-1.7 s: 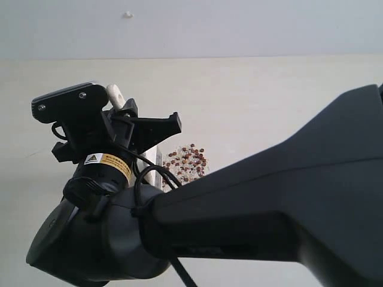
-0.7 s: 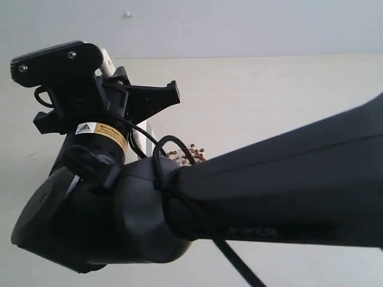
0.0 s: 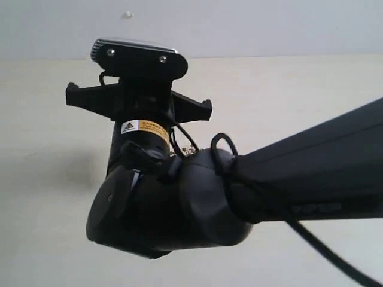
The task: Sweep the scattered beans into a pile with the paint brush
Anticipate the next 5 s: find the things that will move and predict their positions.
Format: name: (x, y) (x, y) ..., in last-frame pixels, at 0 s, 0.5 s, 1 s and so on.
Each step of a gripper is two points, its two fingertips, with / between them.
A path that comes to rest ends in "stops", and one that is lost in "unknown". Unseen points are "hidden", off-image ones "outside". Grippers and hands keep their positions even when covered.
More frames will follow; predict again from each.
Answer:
wooden paint brush: hidden (144, 105) (141, 117) hidden hidden hidden hidden (190, 84) (215, 78) (245, 72) (249, 77)
robot's right gripper: (143, 64)/(152, 65) (171, 15)/(179, 17) (160, 60)/(167, 62) (145, 65)/(152, 67) (183, 83)/(189, 85) (186, 74)/(193, 76) (146, 28)/(154, 29) (164, 23)/(171, 20) (182, 22)/(189, 18) (236, 16)/(243, 12) (229, 30)/(232, 26)

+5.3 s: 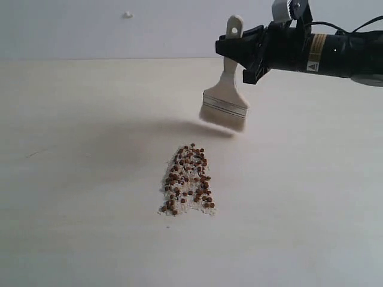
wooden paint brush: (226, 88) (208, 114) (198, 119) (206, 100) (196, 93) (181, 97) (179, 110) (183, 118) (185, 114) (189, 122) (193, 135)
robot's right gripper: (216, 45)/(219, 42) (190, 82)/(191, 78) (176, 86)/(177, 83) (187, 67)/(188, 62) (175, 50)/(175, 45) (155, 58)/(156, 54) (155, 76)/(155, 72) (158, 88)/(158, 85) (158, 78)/(158, 74) (154, 46)/(154, 42) (168, 92)/(169, 87)

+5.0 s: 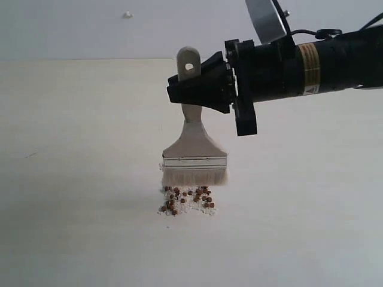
wooden paint brush: (193, 135) (186, 145) (178, 154) (171, 164) (168, 156) (201, 165) (217, 179) (214, 182) (207, 166) (202, 145) (198, 125)
brown beans and white grains: (187, 184) (187, 183) (187, 181) (187, 180) (187, 180) (187, 180) (187, 180) (187, 180) (186, 177) stops
robot's right gripper: (168, 92)/(169, 87) (152, 131)/(152, 126) (150, 145)/(151, 140) (146, 123)/(148, 118) (143, 117)/(144, 112) (159, 118)/(159, 113) (186, 132)/(186, 127) (182, 143)/(181, 138) (177, 124)/(177, 119) (175, 106)/(176, 102) (175, 74)/(175, 70)

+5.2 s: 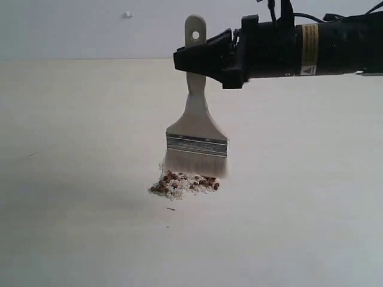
wooden paint brush: (196, 117) (145, 118) (150, 158) (157, 164) (165, 170) (162, 160) (159, 149) (199, 123) (240, 96) (280, 69) (252, 76)
robot's right gripper: (174, 58)/(177, 55) (150, 53)/(158, 53) (156, 97)/(165, 97) (149, 98)/(158, 99) (172, 109)/(179, 110) (175, 109)/(182, 109) (164, 86)/(172, 86) (212, 60)/(222, 59) (251, 18)/(261, 16) (283, 1)/outside (221, 19)/(227, 14)

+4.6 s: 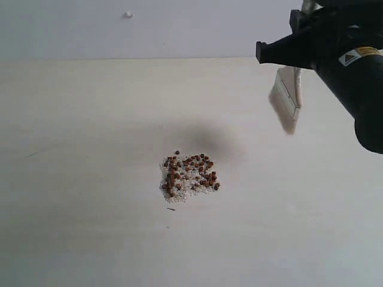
wooden paint brush: (290, 82) (246, 75) (226, 87) (218, 97) (203, 94) (191, 108) (192, 121) (187, 113) (183, 106) (176, 105) (174, 106)
robot's right gripper: (293, 16)/(300, 15) (216, 22)/(221, 18) (205, 24)/(209, 19) (206, 66)/(207, 62) (177, 59)/(177, 55) (169, 72)/(169, 68) (168, 92)/(168, 88) (168, 77)/(168, 73) (157, 42)/(158, 38) (153, 81)/(153, 77) (139, 79)/(139, 76)

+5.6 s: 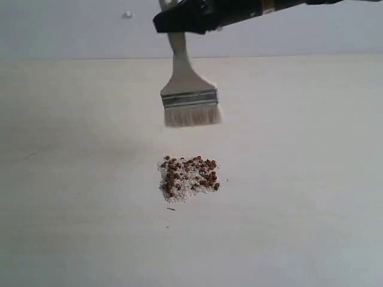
wooden paint brush: (187, 78) (228, 81) (268, 85) (277, 96) (286, 108) (274, 127) (322, 130) (348, 133) (346, 131) (344, 129) (352, 145)
robot's right gripper: (155, 26)/(157, 24) (224, 38)/(226, 40) (261, 4)/(263, 8) (293, 37)/(296, 40) (283, 19)/(285, 21) (252, 43)/(254, 46) (311, 52)/(316, 53) outside outside (357, 35)/(363, 36) (378, 62)/outside

